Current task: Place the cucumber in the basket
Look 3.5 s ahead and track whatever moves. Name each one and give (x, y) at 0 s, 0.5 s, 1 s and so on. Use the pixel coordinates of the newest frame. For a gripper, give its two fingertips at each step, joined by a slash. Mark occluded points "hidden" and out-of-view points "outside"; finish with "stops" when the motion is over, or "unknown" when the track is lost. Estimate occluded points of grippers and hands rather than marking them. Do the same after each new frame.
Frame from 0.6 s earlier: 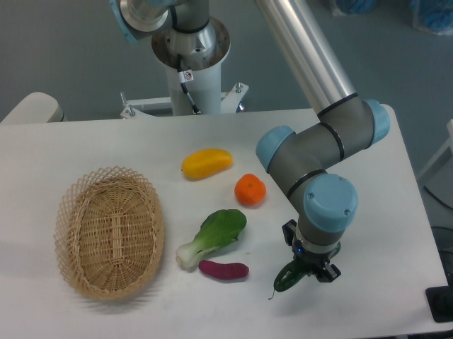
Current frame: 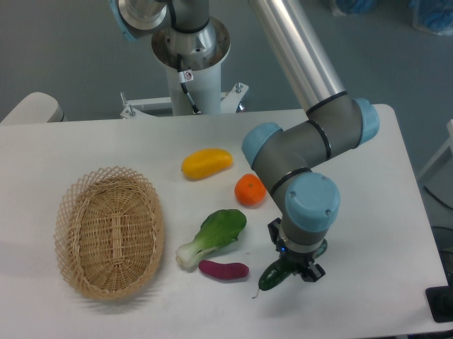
dark green cucumber: (293, 264) (240, 250) (187, 236) (139, 226) (116, 232) (118, 239) stops
gripper: (292, 271)/(287, 264) (257, 248)/(254, 243) (185, 231)/(181, 226) (136, 229)/(132, 225) (119, 238)/(103, 226) (131, 245)/(101, 221) (191, 261)/(160, 235) (272, 275)/(244, 244)

